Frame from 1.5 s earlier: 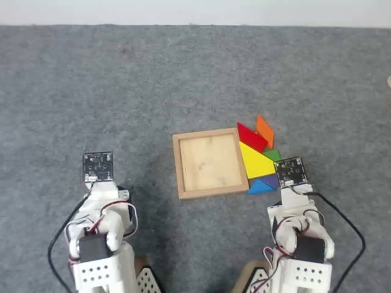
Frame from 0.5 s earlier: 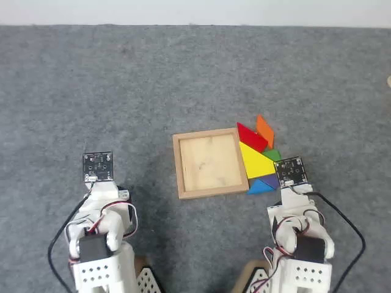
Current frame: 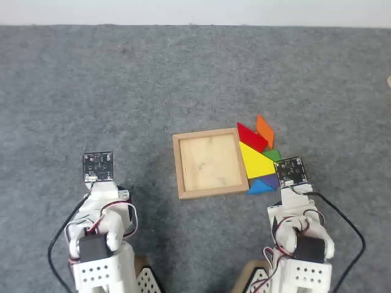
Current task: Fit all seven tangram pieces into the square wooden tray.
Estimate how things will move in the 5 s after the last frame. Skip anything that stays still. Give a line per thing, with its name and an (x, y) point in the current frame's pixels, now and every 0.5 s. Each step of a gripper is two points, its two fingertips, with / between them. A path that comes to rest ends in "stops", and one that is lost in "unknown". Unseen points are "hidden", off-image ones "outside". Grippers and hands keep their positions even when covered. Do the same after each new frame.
large yellow triangle: (257, 163) (257, 163) (257, 163) (257, 163) (257, 163) (253, 187) (253, 188) (249, 185) (238, 176) (227, 168) (215, 160)
right gripper: (282, 206)/(287, 205) (285, 207)/(290, 205) (288, 207)/(293, 204) (286, 179)/(292, 177) (283, 152)/(291, 149) (267, 157)/(275, 154) (269, 170)/(277, 166) (259, 193)/(266, 188) (247, 186)/(253, 181) (236, 176)/(242, 172) (226, 162)/(232, 158)

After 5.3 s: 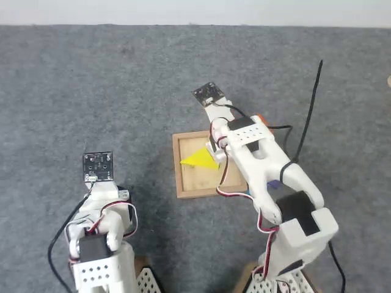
square wooden tray: (210, 163) (210, 163) (210, 163) (212, 157) (213, 155) (213, 155) (211, 155) (210, 156) (203, 157) (199, 158) (199, 158)
large yellow triangle: (207, 156) (207, 156) (210, 149) hidden hidden (212, 137) (211, 137) (210, 138) (205, 140) (201, 141) (201, 141)
large red triangle: hidden (250, 145) (250, 145) (253, 145) (254, 145) (254, 145) (254, 146) (253, 148) (250, 159) (248, 169) (253, 172)
right gripper: (221, 153)/(227, 150) (211, 168)/(216, 164) (202, 169)/(207, 165) (199, 156)/(205, 151) (234, 148)/(244, 139) (257, 146)/(272, 134) (250, 153)/(267, 141) (244, 156)/(258, 145) (242, 160)/(256, 150) (241, 164)/(254, 156) (249, 165)/(261, 158)

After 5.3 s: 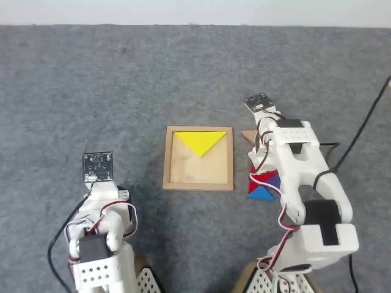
large red triangle: (260, 170) (257, 170) (255, 169) (253, 168) (251, 167) (258, 157) (258, 157) (260, 159) (259, 162) (258, 165) (265, 165)
purple triangle: (278, 181) hidden hidden hidden (287, 189) stops
right gripper: (260, 162)/(271, 156) (247, 170)/(262, 164) (242, 171)/(259, 164) (238, 170)/(257, 165) (239, 168)/(258, 167) (248, 165)/(265, 163) (248, 158)/(264, 149) (243, 159)/(259, 149) (244, 162)/(258, 152) (249, 163)/(259, 156) (258, 167)/(265, 162)

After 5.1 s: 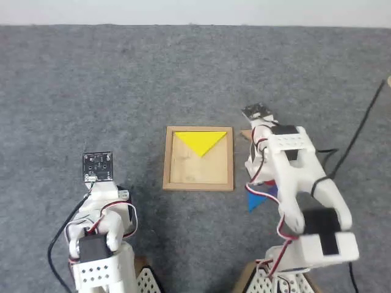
large red triangle: (266, 165) (266, 151) (206, 150) (188, 172) (185, 168) (187, 166) (190, 167) (192, 167) (190, 167) (187, 169) (185, 170)
right gripper: (260, 167)/(266, 164) (260, 153)/(266, 150) (210, 156)/(215, 152) (198, 173)/(199, 167) (193, 168)/(195, 162) (200, 166)/(202, 160) (209, 165)/(213, 158) (214, 163)/(219, 155) (208, 156)/(213, 148) (202, 151)/(207, 144) (198, 153)/(203, 147)

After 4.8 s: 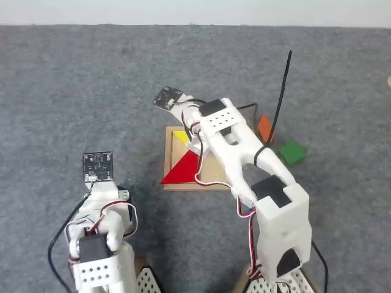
large red triangle: (185, 170) (185, 170) (185, 170) (185, 170) (179, 164) (175, 159) (175, 158) (173, 159) (176, 159) (178, 159) (179, 159)
right gripper: (199, 149)/(203, 142) (197, 160)/(201, 154) (195, 171)/(200, 165) (198, 180)/(203, 174) (197, 174)/(202, 168) (194, 165)/(199, 159) (180, 163)/(185, 157) (170, 170)/(175, 164) (173, 170)/(178, 164) (178, 170)/(181, 163) (185, 169)/(187, 162)

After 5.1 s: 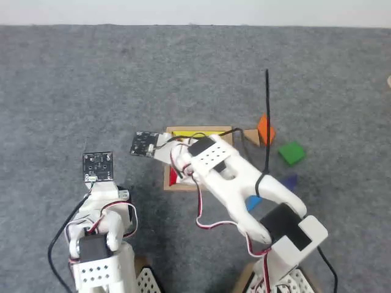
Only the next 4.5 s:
square wooden tray: (199, 158) (199, 158) (199, 158) (199, 160) (200, 167) (202, 172) stops
large yellow triangle: (199, 140) (199, 140) (199, 140) (200, 142) (202, 149) (202, 154) stops
large red triangle: (180, 159) (180, 159) (180, 158) (180, 159) (181, 167) (182, 171) stops
small tan triangle: (252, 136) (252, 136) (252, 136) (252, 136) (252, 136) (252, 136) (252, 136) (253, 134) (248, 136) (243, 139)
right gripper: (186, 168)/(188, 161) (192, 169)/(195, 162) (192, 166)/(195, 159) (192, 166)/(195, 159) (200, 178)/(203, 171) (222, 168)/(226, 161) (239, 150)/(246, 142) (255, 134)/(264, 127) (255, 137)/(262, 131) (248, 142)/(258, 134)

